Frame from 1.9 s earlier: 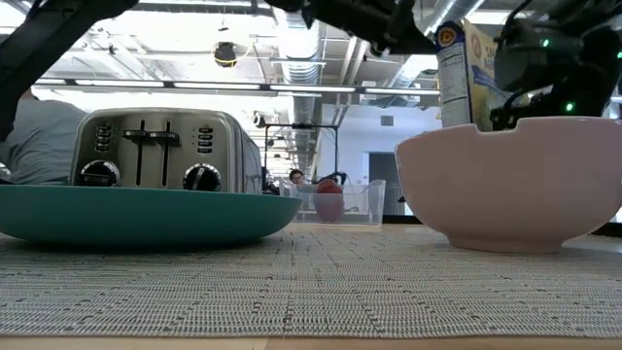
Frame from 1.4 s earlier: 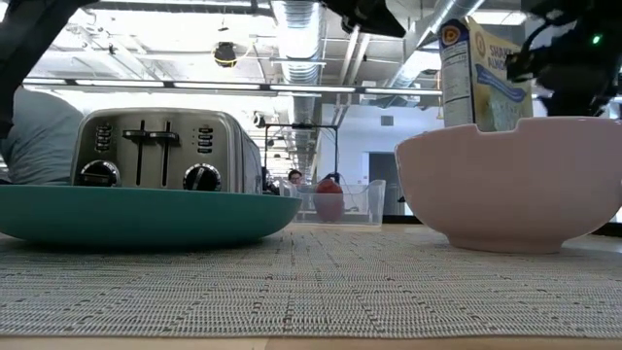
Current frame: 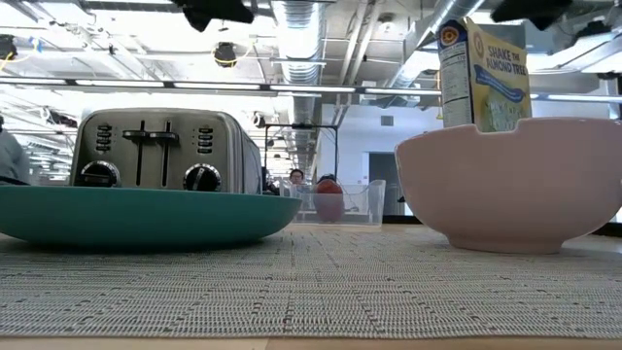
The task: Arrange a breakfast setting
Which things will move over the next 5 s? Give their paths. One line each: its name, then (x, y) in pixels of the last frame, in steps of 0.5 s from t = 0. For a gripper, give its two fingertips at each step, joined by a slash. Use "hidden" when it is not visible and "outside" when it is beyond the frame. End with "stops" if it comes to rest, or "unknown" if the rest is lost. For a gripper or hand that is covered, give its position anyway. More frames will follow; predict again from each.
sliced bagel half: hidden hidden hidden hidden hidden hidden hidden hidden hidden (228, 90) (218, 60)
robot's left gripper: (254, 19)/(254, 19) (233, 50)/(230, 40) (217, 46)/(230, 38) (218, 95)/(232, 93) (228, 111)/(240, 110) (225, 120)/(237, 118) (225, 131)/(236, 130) (228, 131)/(234, 131) (233, 135)/(234, 135) (232, 88)/(233, 88) (219, 18)/(219, 17)
robot's right gripper: outside/(493, 21) outside/(437, 24) (406, 63)/(406, 86) (395, 83)/(398, 101) stops

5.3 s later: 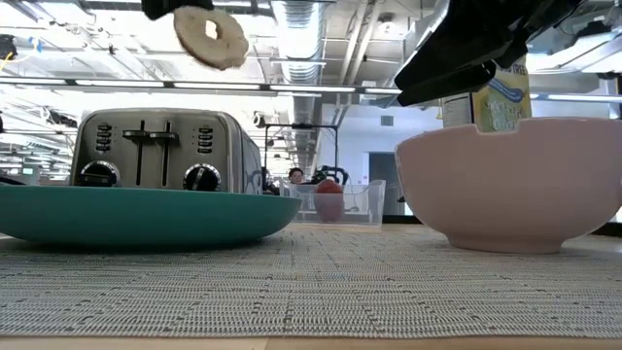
sliced bagel half: (211, 37) (181, 118) (166, 163) hidden hidden hidden hidden hidden hidden hidden hidden
robot's left gripper: (214, 14)/(215, 12) (193, 81)/(193, 80) (176, 133)/(176, 132) (176, 148)/(171, 135) (200, 121)/(189, 98) (194, 124)/(180, 100) (192, 132)/(180, 112) (187, 141)/(174, 123) (187, 141)/(175, 123) (186, 141)/(170, 123) (185, 141)/(169, 122)
robot's right gripper: (399, 85)/(401, 102) (398, 83)/(400, 101) (397, 83)/(400, 101) (397, 83)/(400, 101) (387, 82)/(393, 101) outside outside (286, 35)/(304, 39) (310, 46)/(326, 50) (324, 63)/(340, 70) (324, 105)/(345, 113)

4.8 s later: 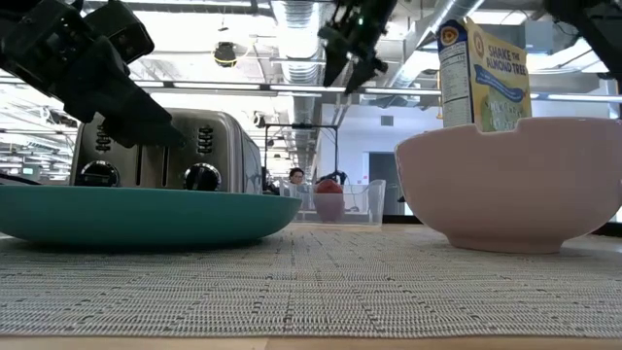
red apple: (329, 200) (329, 200) (329, 200) (329, 200) (330, 201) (332, 202) (329, 203) (326, 203) (327, 149) (342, 82) (356, 55)
almond milk carton: (488, 125) (486, 126) (474, 133) (452, 156) (442, 183) (440, 202) stops
robot's left gripper: (185, 142)/(168, 122) (185, 141)/(169, 122) (185, 141)/(169, 122) (185, 141)/(169, 122) (185, 141)/(169, 122) (185, 141)/(169, 122) (185, 141)/(170, 122) (185, 141)/(170, 121) (186, 141)/(171, 121) (192, 129)/(178, 107) (221, 68)/(211, 35)
robot's right gripper: (325, 86)/(345, 95) (319, 139)/(339, 145) (320, 167)/(340, 170) (316, 175)/(338, 178) (313, 185)/(335, 187) (321, 203)/(343, 203) (319, 203)/(335, 203) (314, 205)/(332, 205) (314, 148)/(328, 150) (347, 84)/(357, 94) (364, 43)/(363, 66)

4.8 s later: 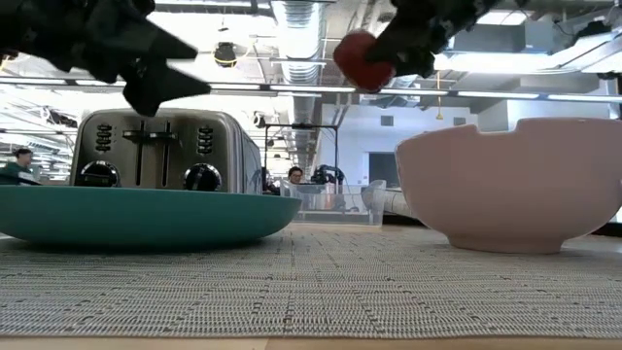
red apple: (363, 61) (341, 48) (307, 39) (306, 37) (301, 44) (332, 119) (354, 179) (350, 193) (348, 202) stops
robot's left gripper: (209, 90)/(195, 60) (244, 53)/(238, 18) (290, 55)/(289, 26) (321, 45)/(325, 14) (314, 50)/(317, 28) (328, 119)/(333, 107) (362, 187)/(372, 181) (355, 196)/(369, 192) (351, 166)/(365, 159) (291, 101)/(292, 84) (258, 182)/(246, 176)
robot's right gripper: (367, 59)/(370, 77) (346, 48)/(343, 73) (314, 34)/(313, 61) (312, 29)/(311, 58) (345, 26)/(337, 67) outside/(435, 40) outside/(446, 33) (483, 2)/(442, 58) (483, 5)/(443, 61) (476, 12)/(440, 66) (478, 12)/(440, 66)

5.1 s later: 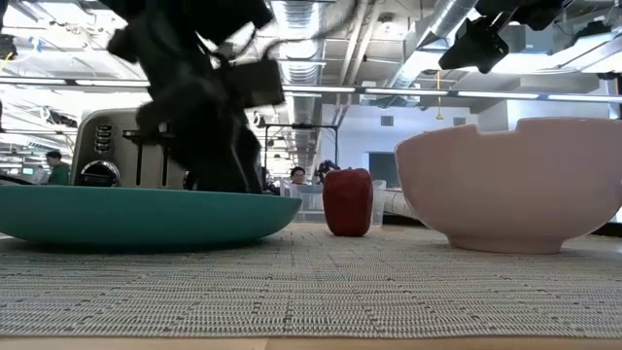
teal plate: (134, 216) (156, 216) (173, 217) stops
robot's left gripper: (264, 207)/(251, 207) (318, 211)/(314, 212) (335, 186)/(333, 177) (259, 115)/(244, 108) (252, 132)/(237, 127) (251, 133)/(233, 127) (252, 132)/(236, 126) (254, 130)/(238, 124) (257, 126)/(241, 119) (258, 126)/(242, 119) (260, 122)/(245, 113)
robot's right gripper: (478, 11)/(441, 66) (478, 10)/(441, 66) outside/(434, 49) outside/(526, 9) outside outside outside outside outside outside outside

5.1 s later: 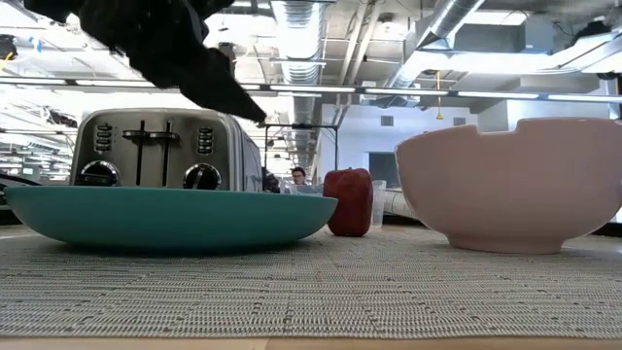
yellow-handled utensil: hidden hidden hidden hidden hidden hidden (331, 7) (307, 38) (282, 68) (342, 39) (482, 2)
robot's left gripper: (262, 119)/(246, 107) (280, 73)/(264, 39) (282, 26)/outside outside outside outside outside (290, 59)/(290, 58) (288, 61)/(288, 59) (282, 67)/(281, 57) (250, 95)/(242, 82)

